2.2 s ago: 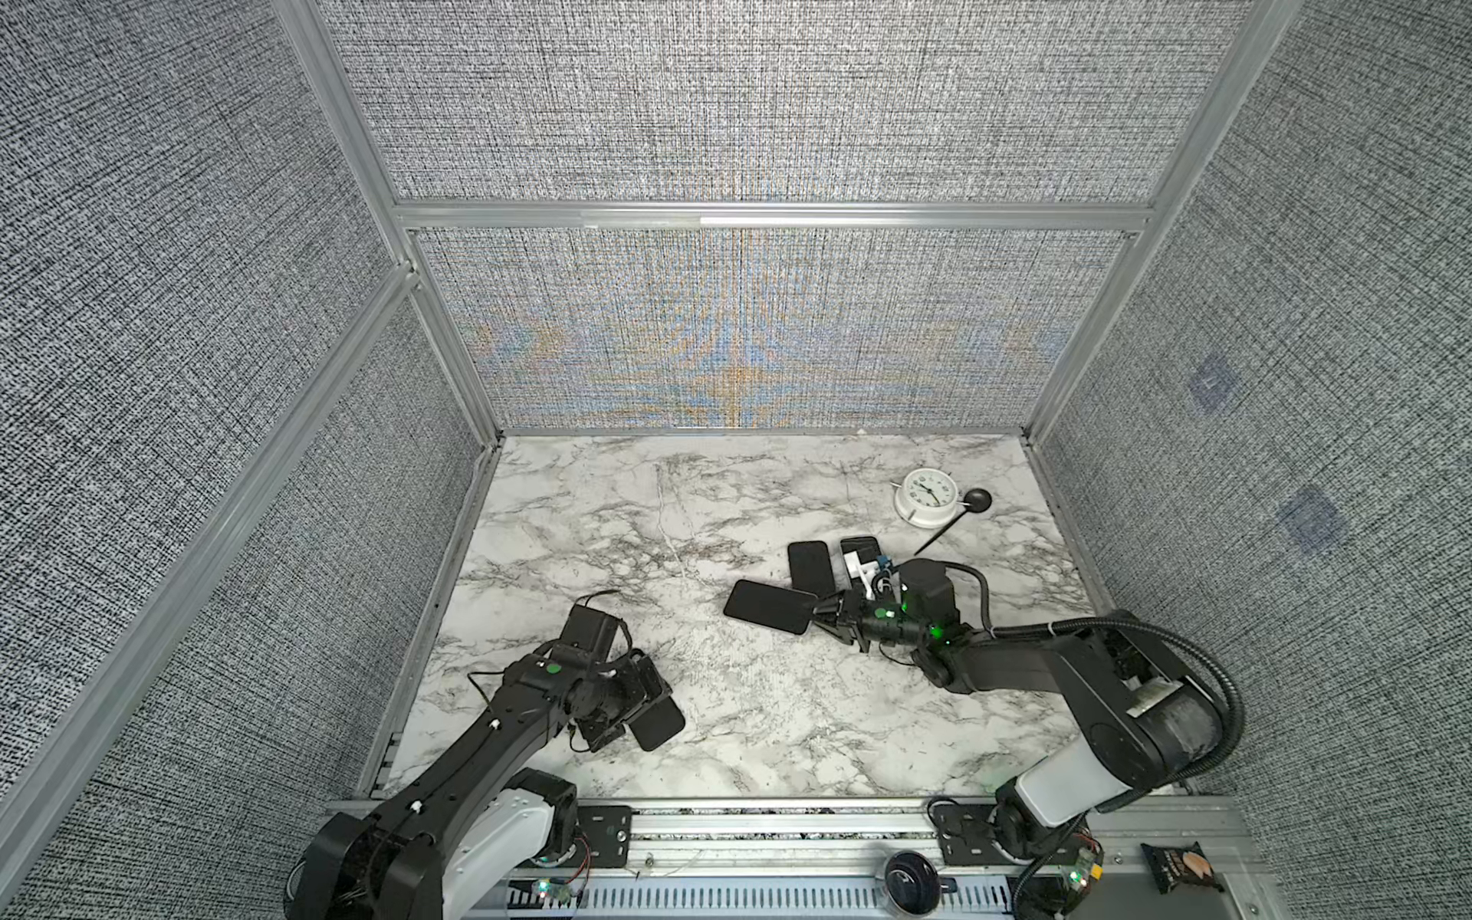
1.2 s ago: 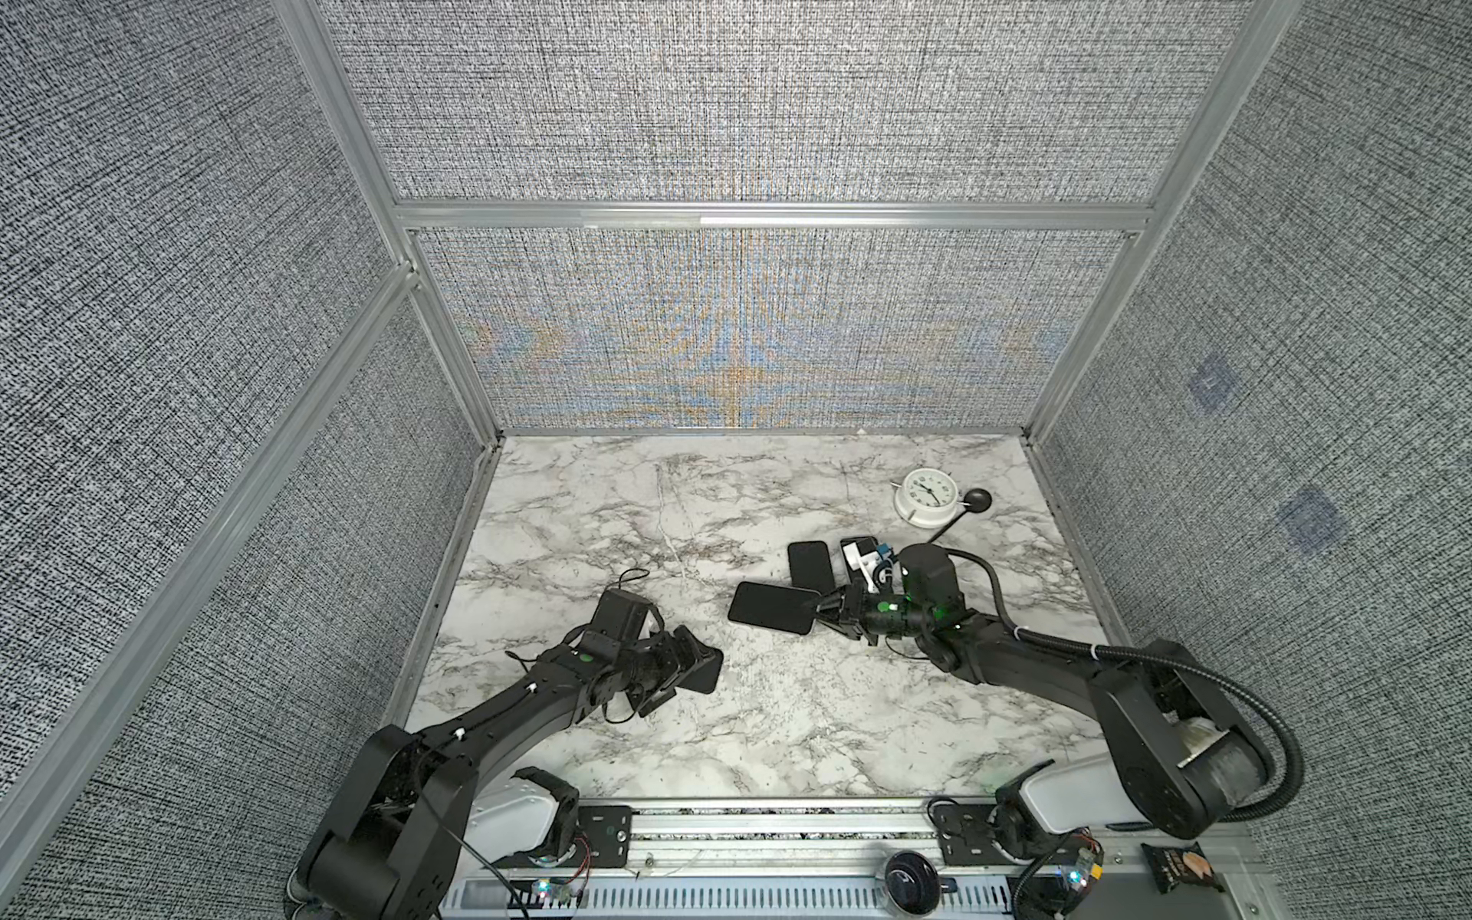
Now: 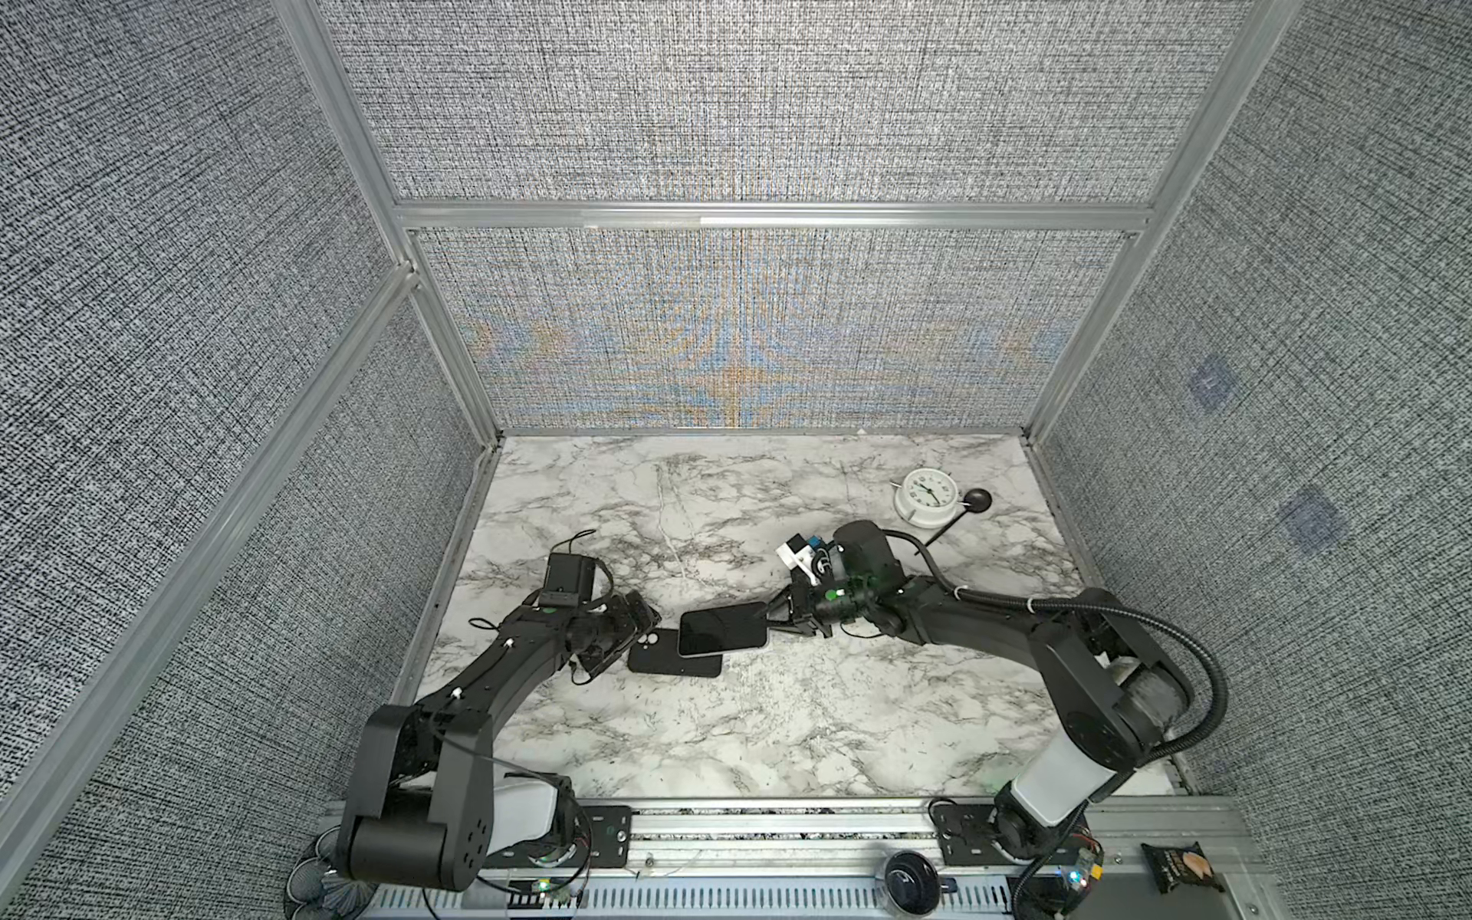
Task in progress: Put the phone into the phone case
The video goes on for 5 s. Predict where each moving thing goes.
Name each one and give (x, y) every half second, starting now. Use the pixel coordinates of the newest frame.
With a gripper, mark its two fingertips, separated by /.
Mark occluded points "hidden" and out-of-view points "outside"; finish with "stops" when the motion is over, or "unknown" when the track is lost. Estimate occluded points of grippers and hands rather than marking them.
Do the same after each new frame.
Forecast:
black smartphone: (722, 628) (717, 640) (715, 645) (711, 646) stops
black phone case: (676, 651) (693, 653) (697, 653) stops
robot's left gripper: (621, 651)/(658, 618) (647, 656)/(676, 626) (645, 663)/(673, 633) (647, 662)/(675, 632) (650, 661)/(676, 632) stops
robot's right gripper: (753, 620)/(755, 621) (747, 629)/(749, 631) (742, 634)/(744, 636) (739, 635)/(741, 636) (736, 636)/(738, 637) (732, 634)/(734, 635) (732, 636)/(733, 638) (733, 639)/(735, 641) stops

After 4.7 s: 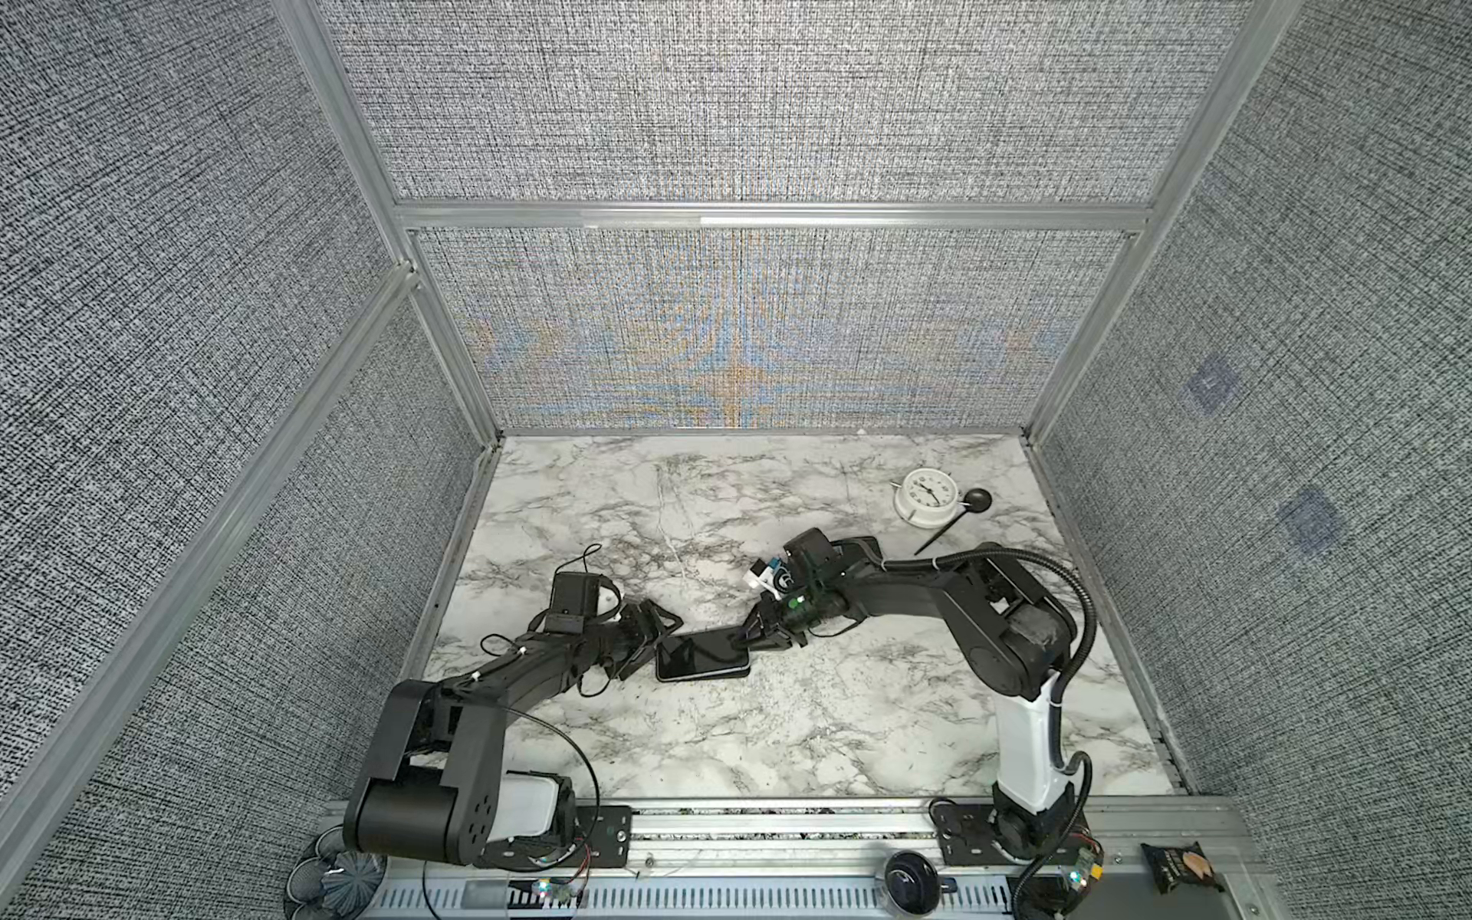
robot's left gripper: (657, 652)/(682, 624) (657, 653)/(682, 625) (650, 661)/(678, 634) (657, 675)/(682, 658) stops
robot's right gripper: (733, 646)/(738, 648) (733, 647)/(744, 651) (741, 639)/(762, 642) (755, 660)/(773, 659) (753, 664)/(765, 662) (749, 663)/(757, 662) (757, 659)/(766, 658) (758, 665)/(766, 664) (758, 667)/(764, 667) (758, 669)/(762, 669) (749, 677)/(752, 677)

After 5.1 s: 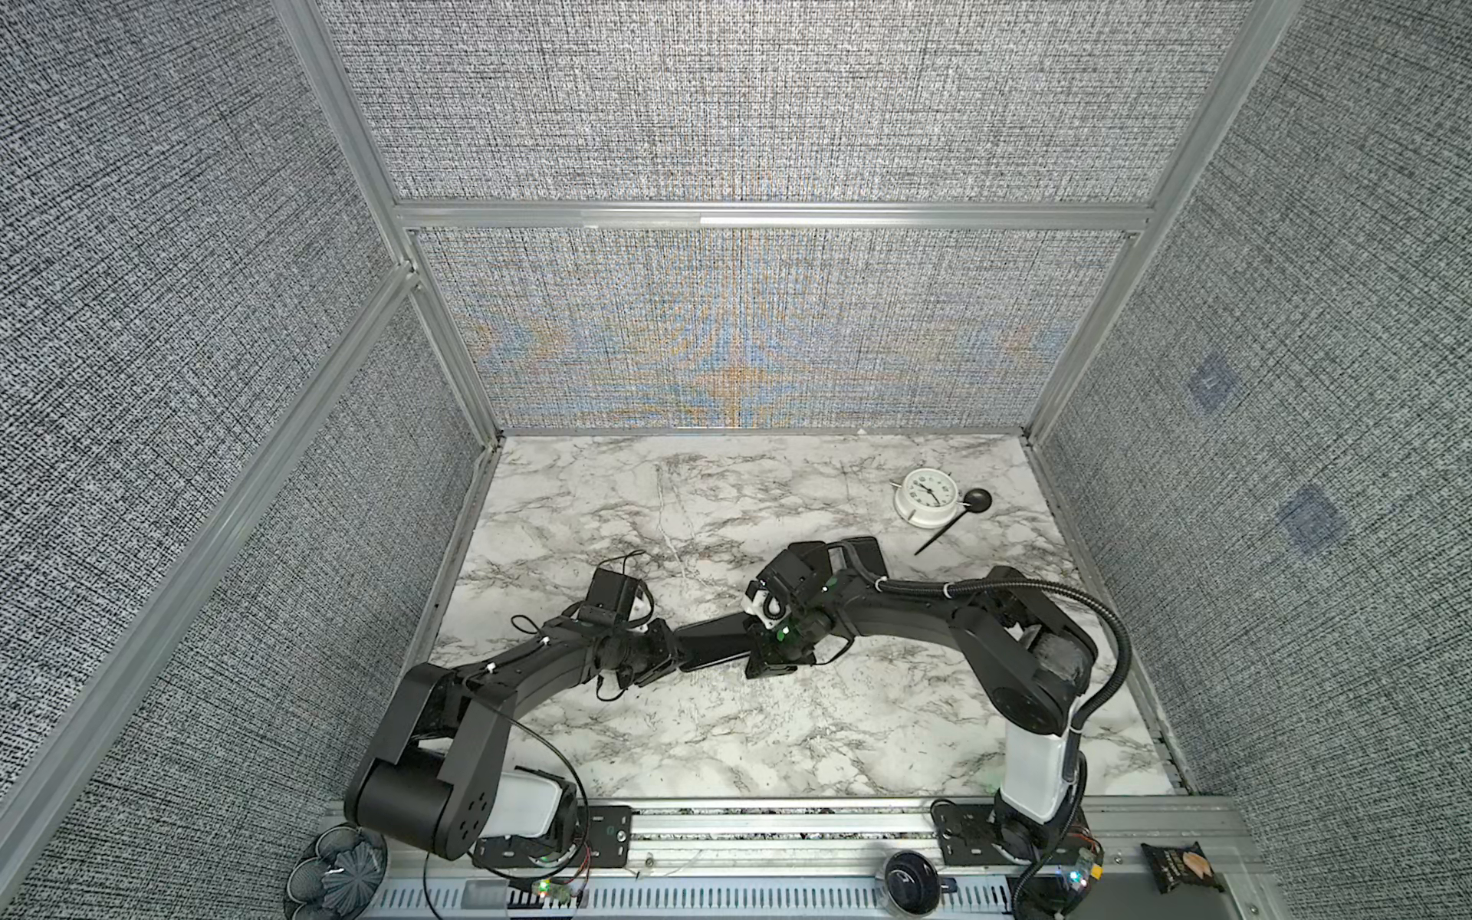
robot's left gripper: (674, 667)/(689, 658) (663, 671)/(687, 657) (670, 664)/(695, 648) (675, 661)/(697, 647) (676, 662)/(697, 648) (676, 662)/(697, 648) (675, 660)/(696, 647) (665, 677)/(695, 659) (694, 671)/(720, 654) (709, 651)/(731, 636) (707, 668)/(730, 652)
robot's right gripper: (747, 675)/(750, 675) (763, 644)/(771, 642) (762, 635)/(773, 633) (758, 641)/(766, 640) (760, 642)/(764, 641) (762, 644)/(765, 644) (761, 643)/(764, 642) (739, 615)/(756, 610) (723, 620)/(744, 613) (749, 646)/(764, 641) (762, 659)/(775, 656)

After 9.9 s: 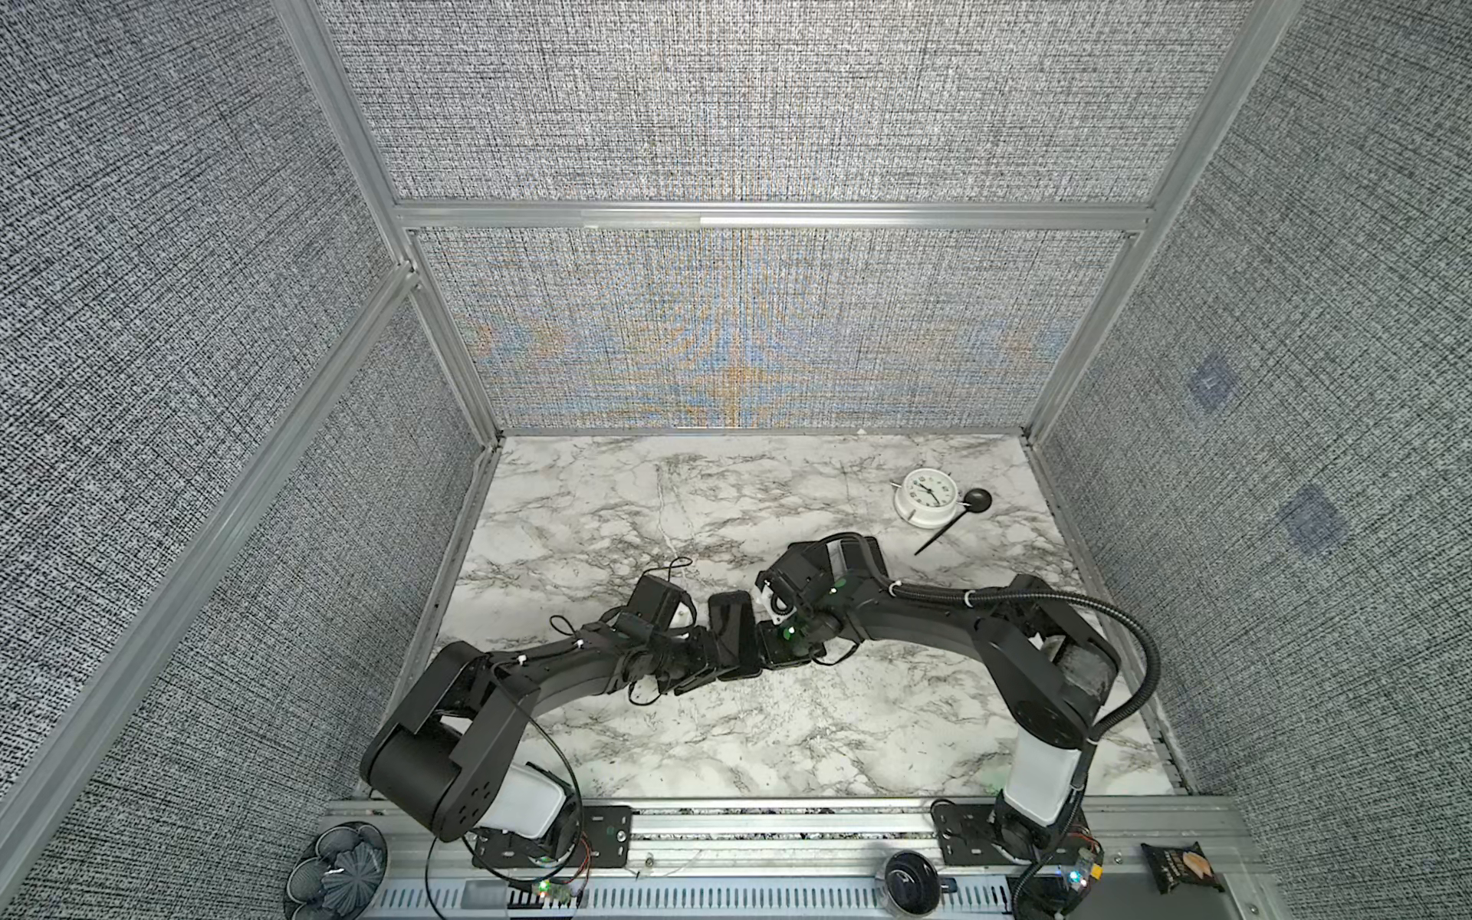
black smartphone: (734, 635) (731, 637) (731, 637) (731, 637) (735, 630) (743, 611) (752, 593) stops
black phone case: (734, 635) (731, 637) (731, 637) (731, 637) (735, 630) (743, 611) (752, 593) stops
robot's left gripper: (712, 679)/(734, 667) (712, 682)/(734, 669) (687, 661)/(718, 646) (692, 641)/(747, 629) (706, 643)/(760, 634) (709, 645)/(748, 638) (739, 588)/(778, 585) (735, 585)/(773, 584) (721, 582)/(773, 579) (589, 589)/(641, 589) (550, 578)/(605, 579)
robot's right gripper: (756, 663)/(766, 661) (759, 667)/(763, 667) (757, 639)/(773, 636) (802, 632)/(845, 625) (813, 631)/(856, 626) (811, 633)/(853, 629) (819, 627)/(862, 626) (824, 624)/(868, 623) (838, 609)/(885, 607) (901, 595)/(955, 580) (923, 555)/(979, 551)

